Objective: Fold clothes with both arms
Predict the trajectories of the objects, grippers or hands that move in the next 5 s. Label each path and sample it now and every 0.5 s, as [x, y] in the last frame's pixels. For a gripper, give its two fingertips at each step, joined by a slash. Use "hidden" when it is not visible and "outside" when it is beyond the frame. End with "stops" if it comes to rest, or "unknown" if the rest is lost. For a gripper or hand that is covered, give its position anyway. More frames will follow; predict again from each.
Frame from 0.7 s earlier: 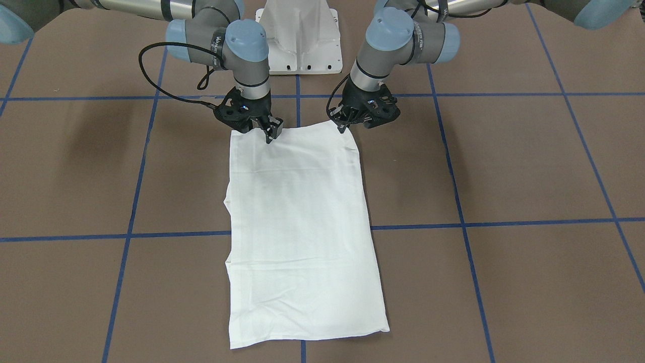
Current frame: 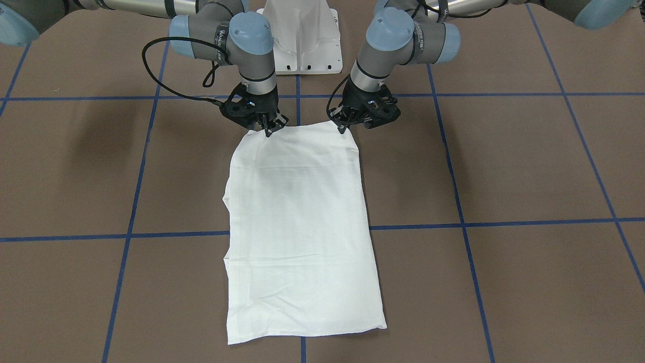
white garment: [300, 236] [300, 202] [300, 168] [301, 155] [302, 164] [302, 179] [303, 193] [304, 202] stops
robot's left gripper: [342, 132]/[341, 132] [345, 122]/[344, 122] [341, 73]/[340, 73] [344, 60]/[343, 60] [352, 96]/[351, 97] [361, 149]/[360, 149] [365, 184]/[364, 184] [364, 189]/[363, 189] [372, 192]/[357, 199] [409, 199]/[379, 214] [483, 205]/[448, 214]
robot's right gripper: [269, 134]/[268, 134] [268, 119]/[267, 118] [274, 73]/[273, 73] [272, 69]/[270, 69] [269, 105]/[267, 105] [269, 148]/[268, 148] [279, 188]/[277, 187] [280, 204]/[279, 203] [287, 211]/[272, 206] [293, 215]/[257, 205] [223, 244]/[180, 242]

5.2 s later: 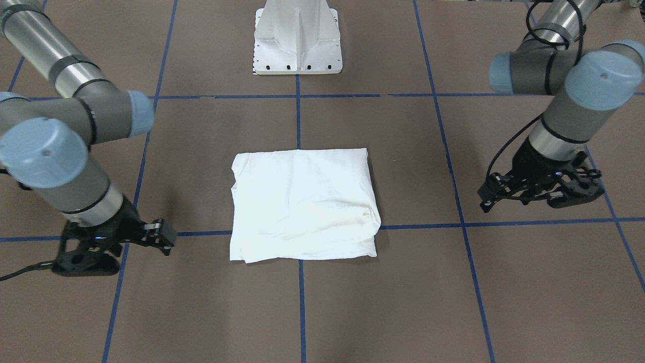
robot's left gripper: [519, 203]/[482, 210] [639, 190]/[596, 191] outside outside outside outside outside stops
robot's right gripper: [171, 251]/[127, 252] [21, 227]/outside outside outside outside outside outside outside outside outside outside

